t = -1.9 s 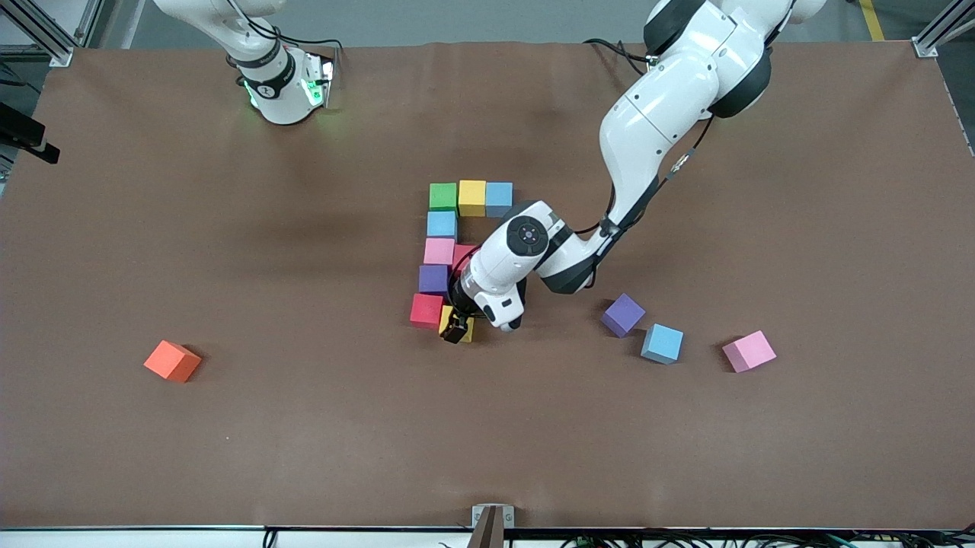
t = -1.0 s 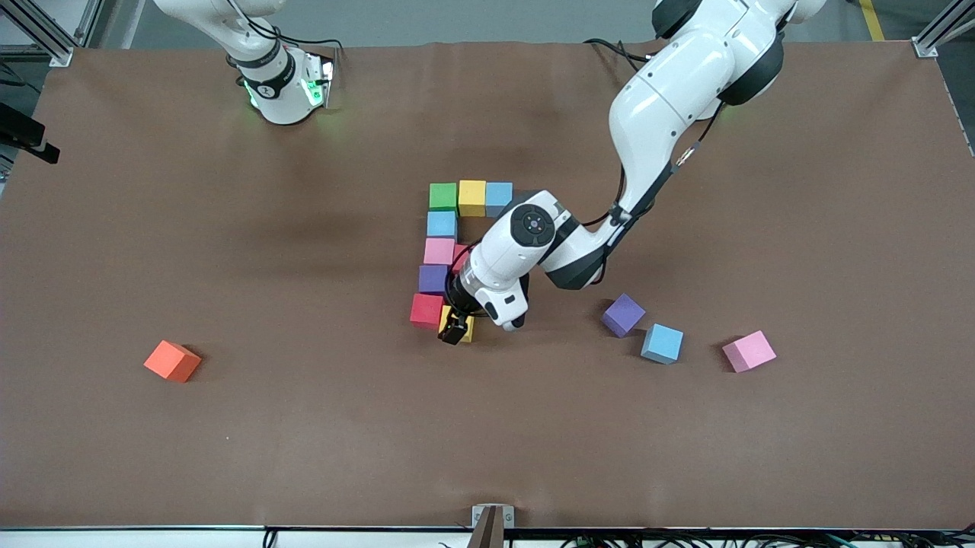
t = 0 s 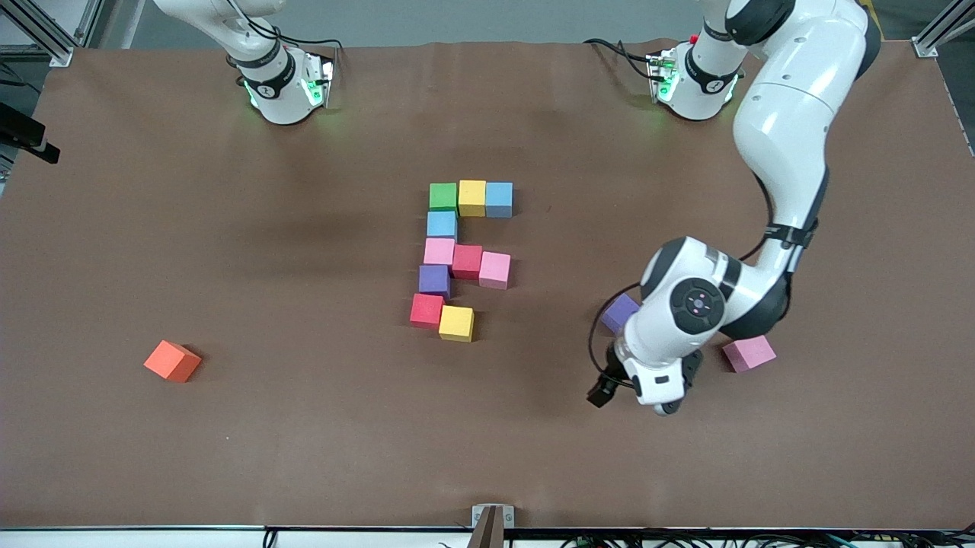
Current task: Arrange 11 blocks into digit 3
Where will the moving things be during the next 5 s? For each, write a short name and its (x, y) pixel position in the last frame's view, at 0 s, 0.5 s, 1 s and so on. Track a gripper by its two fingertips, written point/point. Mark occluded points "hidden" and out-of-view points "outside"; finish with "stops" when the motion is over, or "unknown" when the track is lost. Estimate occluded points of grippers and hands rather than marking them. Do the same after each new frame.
light blue block: hidden (661, 344) (661, 344) (661, 344) (661, 344) (661, 344) (660, 344) (662, 345) (652, 356) (606, 354) (560, 336)
robot's left gripper: (592, 395)/(613, 358) (641, 362)/(683, 344) (658, 338)/(701, 334) (651, 338)/(693, 340) (652, 342)/(694, 345) (643, 343)/(683, 347) (638, 341)/(678, 345) (646, 342)/(683, 345) (641, 353)/(666, 354) (595, 359)/(615, 346) (553, 348)/(561, 324)
robot's right gripper: outside/(57, 158) outside/(59, 158) outside/(60, 156) outside/(50, 155) outside/(29, 164) outside/(22, 163) outside/(27, 165) stops

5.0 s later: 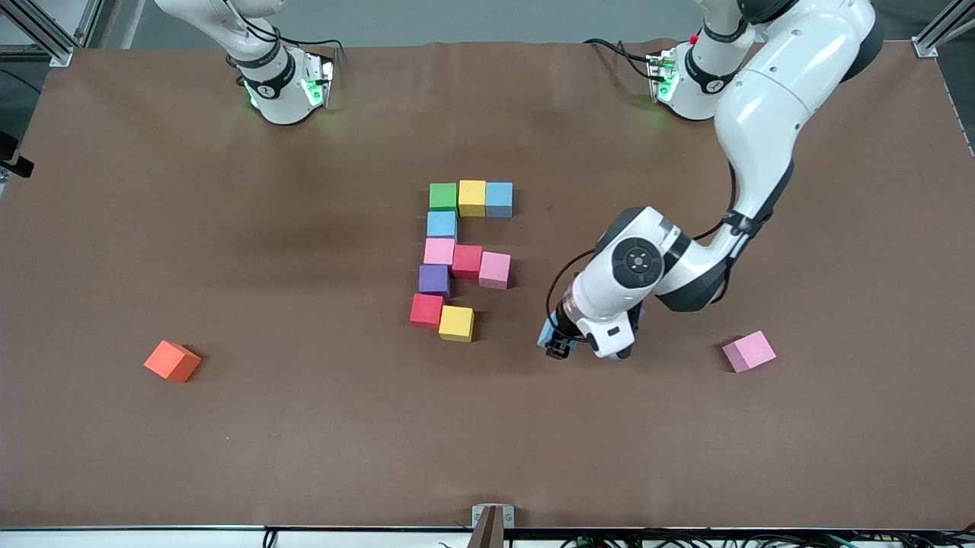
light blue block: (556, 335) (533, 344) (505, 339) (491, 329) stops
robot's left gripper: (550, 347)/(557, 323) (531, 359)/(533, 335) (499, 352)/(501, 329) (486, 341)/(489, 319) stops

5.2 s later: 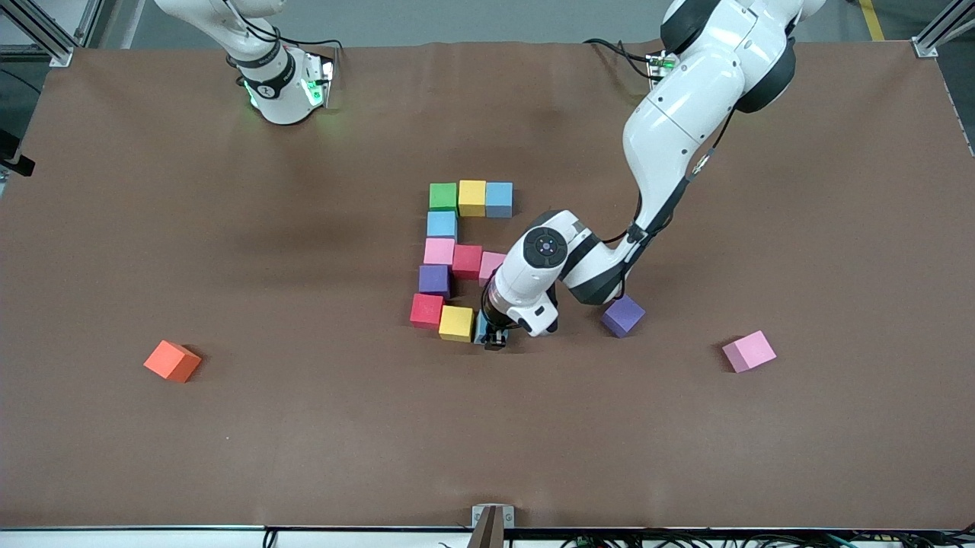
robot's left gripper: (486, 342)/(485, 320) (485, 342)/(485, 320) (483, 341)/(483, 320) (480, 344)/(481, 314) (480, 348)/(480, 312) (480, 355)/(479, 317) (475, 351)/(473, 312) (503, 360)/(499, 316) (571, 390)/(574, 345) (627, 393)/(651, 356) (683, 374)/(729, 353)
robot's right gripper: outside/(31, 171) outside/(30, 171) outside/(29, 171) outside/(28, 170) outside/(32, 171) (11, 170)/(78, 165) (41, 192)/(105, 186) (60, 211)/(121, 206) (58, 207)/(120, 200) (61, 204)/(124, 196) (53, 198)/(116, 192)

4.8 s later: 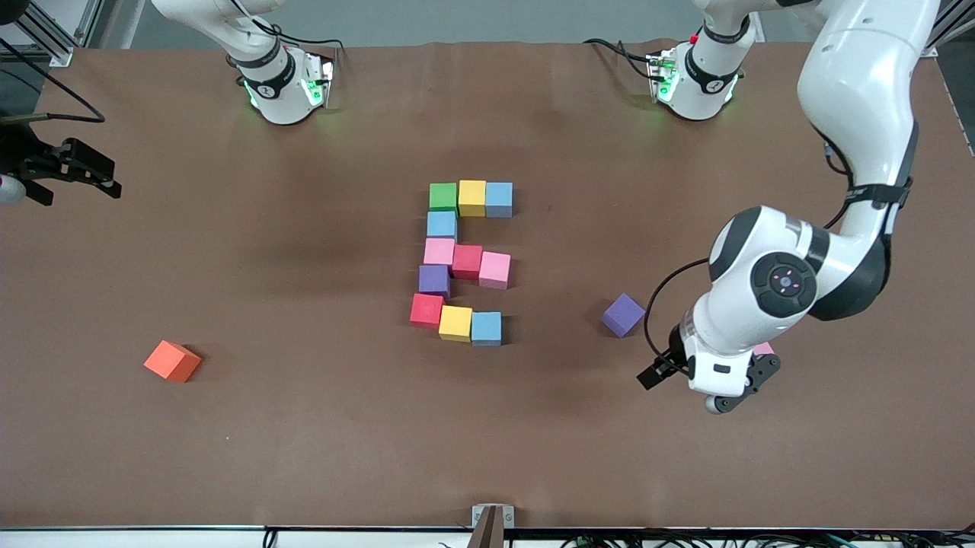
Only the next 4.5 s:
robot's left gripper: (649, 380)/(684, 351) (749, 359)/(802, 344) (892, 302)/(953, 289) (865, 263)/(925, 252) (844, 251)/(903, 242) stops
robot's right gripper: (55, 200)/(118, 194) (52, 197)/(115, 191) (51, 195)/(113, 188) (46, 192)/(109, 186) (38, 186)/(101, 181) (31, 183)/(95, 179) stops

